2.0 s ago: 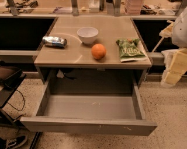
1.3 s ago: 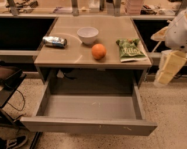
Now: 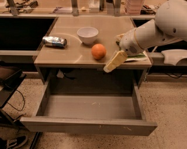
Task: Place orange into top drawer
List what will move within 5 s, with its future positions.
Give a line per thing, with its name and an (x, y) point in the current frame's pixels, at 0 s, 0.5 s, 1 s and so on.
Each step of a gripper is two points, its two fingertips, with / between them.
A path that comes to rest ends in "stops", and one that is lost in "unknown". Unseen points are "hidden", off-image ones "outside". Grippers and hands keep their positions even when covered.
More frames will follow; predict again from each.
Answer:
orange: (99, 52) (99, 52) (99, 52) (99, 52) (99, 52) (99, 52) (99, 52) (98, 52) (98, 52) (96, 55) (89, 63)
robot gripper with yellow fingers: (106, 70)/(117, 37) (101, 64)/(115, 33) (99, 57)/(115, 30) (97, 55)/(115, 28) (95, 59)/(110, 32) (92, 63)/(106, 36) (91, 64)/(104, 37) (91, 60)/(100, 41) (92, 57)/(97, 44) (90, 60)/(95, 46) (81, 70)/(91, 52)

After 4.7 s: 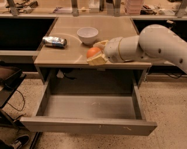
orange: (94, 55) (87, 67) (89, 82) (94, 93) (97, 90) (100, 87) (102, 86) (103, 85) (103, 84) (97, 87) (95, 87)
robot gripper with yellow fingers: (88, 61)/(94, 46) (77, 74)/(89, 55) (78, 90)/(91, 71) (84, 99)/(97, 83) (89, 95)/(99, 81) (93, 91)/(102, 79) (95, 89)/(104, 78) (95, 88)/(105, 78) (95, 88)/(106, 76) (89, 90)/(100, 79) (88, 91)/(98, 80)

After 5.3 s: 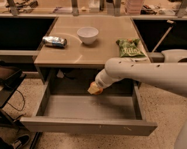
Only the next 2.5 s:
orange: (96, 88) (95, 94) (93, 97) (91, 98) (90, 97) (90, 97)
robot gripper with yellow fingers: (89, 91)/(98, 81) (87, 97)/(98, 85) (84, 100)/(95, 89) (82, 101)/(93, 90) (82, 99)/(93, 88) (82, 99)/(93, 88)

